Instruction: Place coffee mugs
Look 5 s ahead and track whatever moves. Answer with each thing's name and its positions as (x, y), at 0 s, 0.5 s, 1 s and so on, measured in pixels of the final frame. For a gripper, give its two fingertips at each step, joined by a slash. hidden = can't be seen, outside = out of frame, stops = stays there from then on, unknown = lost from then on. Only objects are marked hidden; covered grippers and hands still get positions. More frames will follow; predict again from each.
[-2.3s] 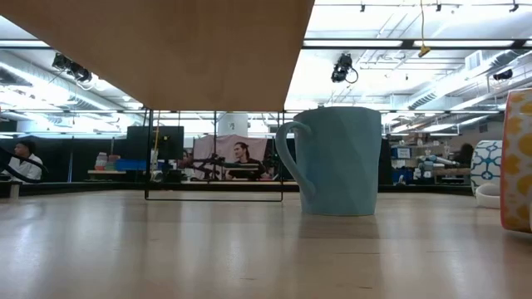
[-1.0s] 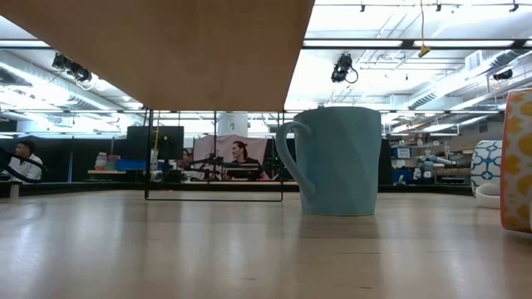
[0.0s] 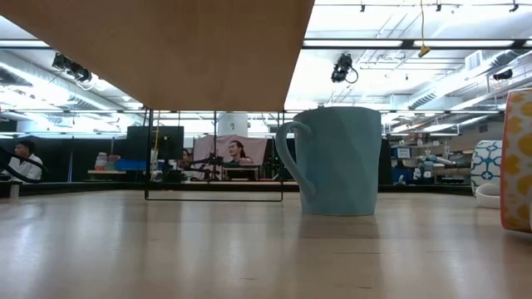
robot's left gripper: (104, 40)/(103, 32) (104, 40)/(103, 32) (104, 40)/(103, 32) (104, 40)/(103, 32) (104, 40)/(103, 32) (115, 3)/outside outside outside outside outside outside

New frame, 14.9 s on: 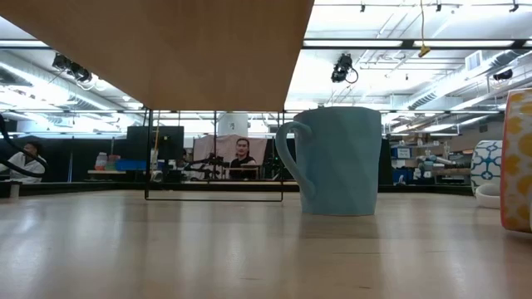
robot's right gripper: outside outside outside outside outside outside outside (374, 58)/(376, 69) (357, 101)/(362, 109) (350, 119)/(355, 126) (358, 131)/(362, 138)

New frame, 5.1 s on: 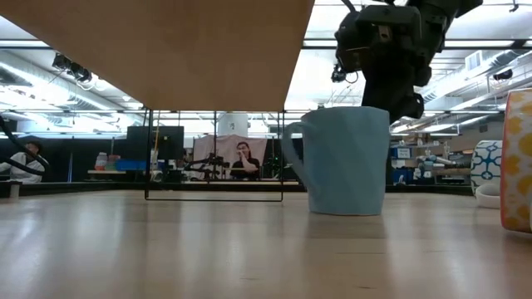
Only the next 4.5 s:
light blue mug: (343, 159) (373, 155) (392, 154) (385, 157) (383, 159) (385, 159) (387, 159) (387, 159) (388, 158) (391, 158)
robot's right gripper: (361, 133)/(364, 138) (364, 137)/(364, 138) (361, 133)/(359, 135) (362, 129)/(356, 138) (361, 94)/(354, 108) (405, 86)/(408, 100) (407, 86)/(414, 97) (410, 101)/(420, 110) (405, 125)/(416, 133) (406, 128)/(415, 136)

